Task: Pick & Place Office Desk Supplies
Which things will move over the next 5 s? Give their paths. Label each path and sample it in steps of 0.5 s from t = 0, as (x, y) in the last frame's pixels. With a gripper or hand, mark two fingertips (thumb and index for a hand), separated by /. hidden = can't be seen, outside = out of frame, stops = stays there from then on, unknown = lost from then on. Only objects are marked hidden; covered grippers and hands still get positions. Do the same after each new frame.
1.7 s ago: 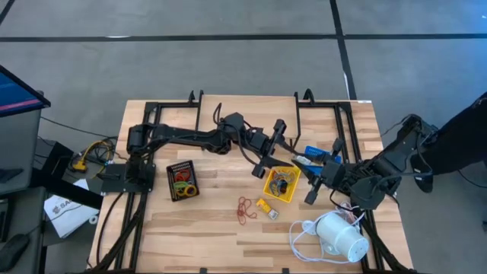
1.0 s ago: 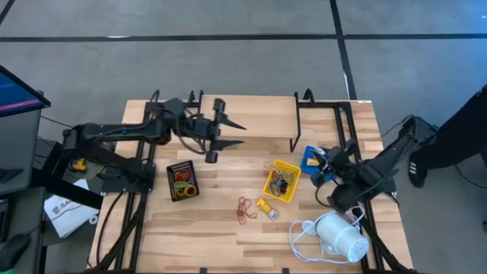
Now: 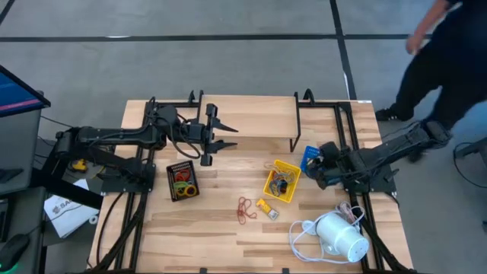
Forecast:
glue bottle with yellow cap: (267, 209) (267, 209) (267, 209) (267, 209) (267, 209) (268, 209) (269, 200) (266, 177) (263, 154) (270, 151) (279, 151)
human hand: (416, 53)/(409, 53) (357, 59)/(349, 60) (297, 65)/(289, 66) (225, 62)/(218, 64) (131, 39)/(123, 41) (50, 21)/(42, 23) (22, 27)/(13, 27) outside outside outside outside
robot's left gripper: (239, 132)/(238, 143) (243, 179)/(239, 187) (254, 202)/(249, 208) (267, 204)/(261, 210) (269, 207)/(262, 213) (272, 207)/(268, 211) (278, 205)/(274, 209) (272, 157)/(269, 164) (265, 146)/(262, 154) (275, 148)/(273, 155) (282, 151)/(279, 158)
robot's right gripper: (313, 157)/(322, 153) (284, 169)/(289, 154) (278, 166)/(285, 151) (278, 166)/(285, 151) (278, 166)/(285, 151) (279, 164)/(285, 150) (286, 157)/(293, 143) (290, 165)/(297, 146) (285, 163)/(291, 143) (280, 164)/(284, 143) (277, 160)/(282, 139)

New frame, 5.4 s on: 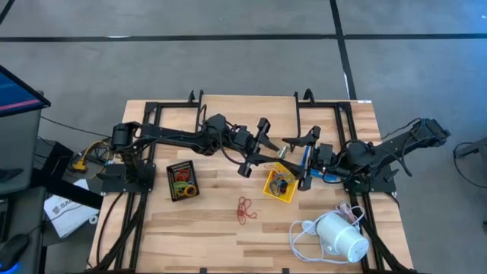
glue bottle with yellow cap: (282, 153) (282, 152) (282, 151) (282, 151) (281, 147) (280, 142) (283, 140) (288, 139) (313, 143) (320, 159) hidden
robot's left gripper: (283, 154)/(280, 161) (283, 154)/(280, 162) (283, 154)/(280, 162) (283, 154)/(280, 161) (282, 149)/(279, 156) (282, 147)/(275, 163) (267, 126)/(262, 142) (228, 110)/(227, 126) (225, 113)/(225, 129) (225, 113)/(225, 129) (235, 156)/(230, 168)
robot's right gripper: (278, 159)/(282, 139) (278, 158)/(282, 140) (278, 157)/(282, 140) (278, 155)/(282, 142) (279, 152)/(282, 140) (277, 149)/(280, 138) (278, 147)/(280, 139) (285, 142)/(288, 137) (308, 144)/(312, 141) (320, 159)/(326, 153) (278, 178)/(282, 165)

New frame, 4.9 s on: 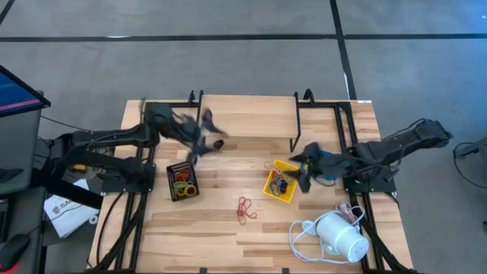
red rubber band: (244, 207) (244, 207) (244, 207) (244, 207) (244, 207) (245, 207) (251, 202) (258, 192) (260, 191) (262, 190) (260, 181)
red rubber band: (246, 214) (246, 214) (246, 214) (246, 214) (246, 214) (247, 213) (252, 207) (257, 198) (258, 197) (259, 196) (258, 183)
robot's left gripper: (229, 136)/(224, 150) (242, 194)/(238, 205) (243, 202)/(241, 212) (242, 206)/(242, 206) (244, 200)/(241, 211) (243, 203)/(240, 212) (255, 195)/(255, 195) (257, 194)/(257, 194) (260, 194)/(260, 194) (263, 192)/(263, 192) (255, 181)/(250, 192)
robot's right gripper: (284, 171)/(290, 159) (274, 184)/(278, 170) (276, 186)/(280, 172) (276, 184)/(281, 169) (279, 184)/(283, 170) (279, 184)/(284, 169) (278, 174)/(284, 160) (271, 186)/(275, 169) (267, 195)/(267, 177) (264, 186)/(264, 184) (268, 193)/(268, 192)

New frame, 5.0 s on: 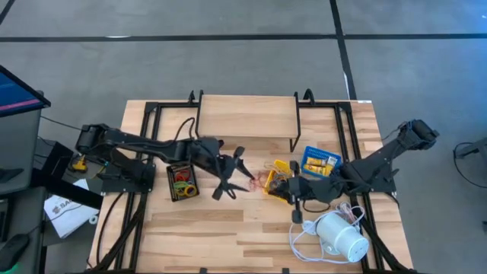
red rubber band: (260, 181) (274, 185) (267, 190) (267, 191) (273, 180) (279, 180) (281, 185) stops
red rubber band: (258, 183) (274, 188) (278, 214) (282, 223) stops
small black clip: (218, 144) (218, 144) (218, 144) (218, 144) (218, 144) (218, 144) (218, 144) (218, 144) hidden hidden (240, 179)
robot's left gripper: (255, 181)/(250, 192) (243, 185)/(237, 199) (252, 183)/(247, 195) (263, 191)/(258, 200) (255, 190)/(251, 201) (252, 186)/(250, 195) (252, 182)/(251, 190) (227, 158)/(229, 165) (218, 142)/(221, 148) (221, 146)/(222, 148) (232, 171)/(232, 171)
robot's right gripper: (268, 193)/(268, 192) (269, 184)/(269, 184) (266, 198)/(266, 198) (262, 187)/(262, 187) (274, 168)/(274, 168) (281, 175)/(281, 175) (279, 194)/(281, 183) (275, 197)/(275, 182) (280, 194)/(282, 178) stops

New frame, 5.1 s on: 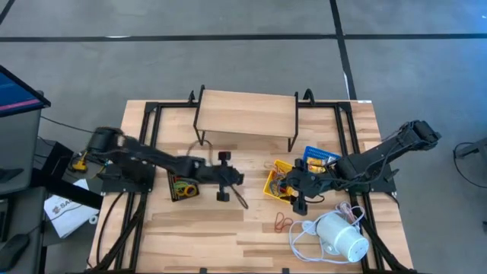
red rubber band: (283, 222) (283, 222) (283, 222) (283, 222) (283, 222) (283, 222) (283, 222) (283, 222) (283, 222) (283, 222) (276, 205)
small black clip: (240, 179) (259, 182) (282, 186) (282, 184) (286, 179) (284, 185) stops
robot's left gripper: (239, 176)/(239, 176) (259, 177)/(259, 177) (278, 186)/(278, 186) (281, 181)/(281, 182) (259, 161)/(256, 172) (260, 187)/(256, 196) (275, 211)/(270, 218) (280, 217)/(274, 222) (280, 225)/(274, 230) (277, 225)/(277, 225) (274, 195)/(274, 195)
robot's right gripper: (280, 197)/(281, 182) (279, 187)/(282, 170) (278, 191)/(279, 173) (280, 186)/(280, 183) (286, 174)/(286, 174) (281, 183)/(285, 170) (296, 164)/(303, 150) (294, 168)/(301, 154) (292, 166)/(299, 152) (292, 167)/(298, 153) (289, 174)/(293, 158)

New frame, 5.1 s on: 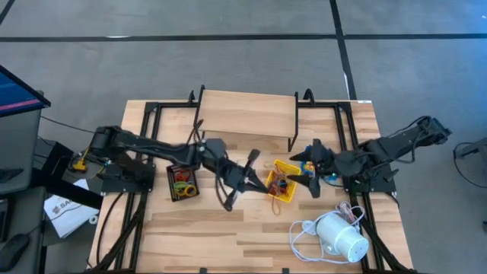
red rubber band: (275, 202) (269, 190) (274, 191) (273, 188) (277, 185) stops
robot's left gripper: (270, 191)/(270, 191) (269, 187)/(269, 187) (273, 189)/(273, 189) (271, 188)/(271, 188) (261, 179)/(255, 191) (231, 151)/(229, 169) (210, 155)/(211, 167) (193, 171)/(200, 179) (191, 176)/(201, 178) (192, 177)/(202, 178) (199, 173)/(199, 173)
robot's right gripper: (287, 177)/(290, 160) (270, 198)/(268, 178) (269, 198)/(266, 178) (269, 196)/(267, 181) (272, 177)/(272, 177) (280, 181)/(281, 177) (285, 183)/(287, 169) (290, 174)/(294, 159) (297, 179)/(300, 163) (300, 183)/(302, 167) (303, 178)/(306, 162)

